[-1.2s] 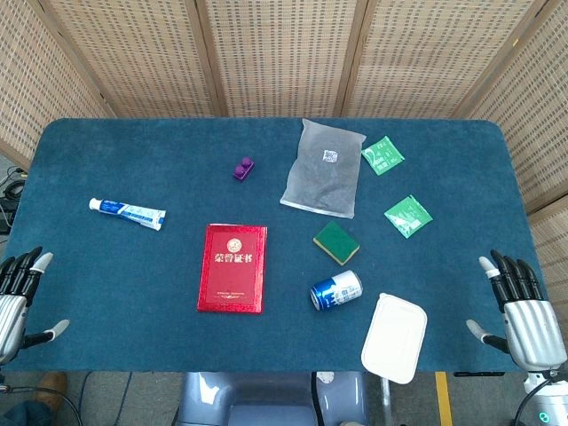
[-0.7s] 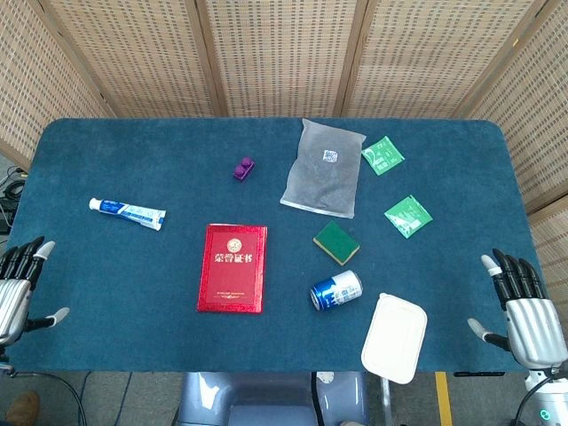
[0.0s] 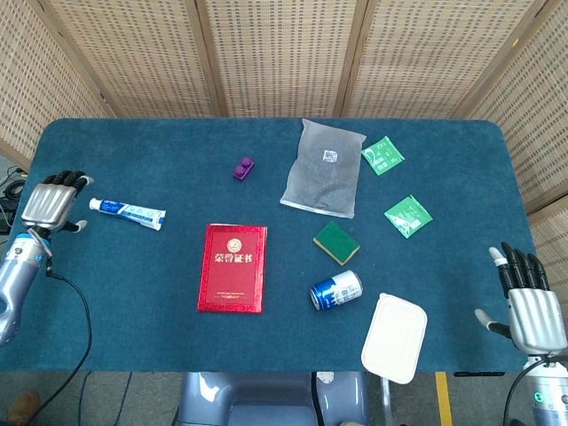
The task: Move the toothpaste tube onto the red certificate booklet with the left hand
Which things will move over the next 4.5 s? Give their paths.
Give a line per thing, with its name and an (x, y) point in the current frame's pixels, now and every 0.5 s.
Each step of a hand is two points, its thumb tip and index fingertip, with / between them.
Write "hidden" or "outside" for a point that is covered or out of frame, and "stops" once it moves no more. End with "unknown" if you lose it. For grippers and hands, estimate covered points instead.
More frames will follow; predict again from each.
blue and white toothpaste tube: (129, 213) (129, 213) (136, 209) (177, 215) (249, 251) (265, 268) (267, 278) (269, 280) (278, 272) (280, 271)
left hand: (86, 222)/(92, 179) (114, 221)/(120, 190) (133, 218)/(137, 196) (171, 223)/(176, 201) (238, 256)/(252, 237) (259, 272)/(276, 260) (264, 283)/(278, 276) (270, 287)/(285, 283) (292, 282)/(316, 278) (267, 240)/(295, 227)
right hand: (476, 311)/(491, 248) (481, 306)/(497, 245) (483, 304)/(501, 243) (483, 305)/(502, 243) (486, 305)/(507, 242) (492, 304)/(515, 242) (493, 302)/(516, 241) (497, 301)/(522, 240) (499, 301)/(525, 240) (494, 302)/(518, 240)

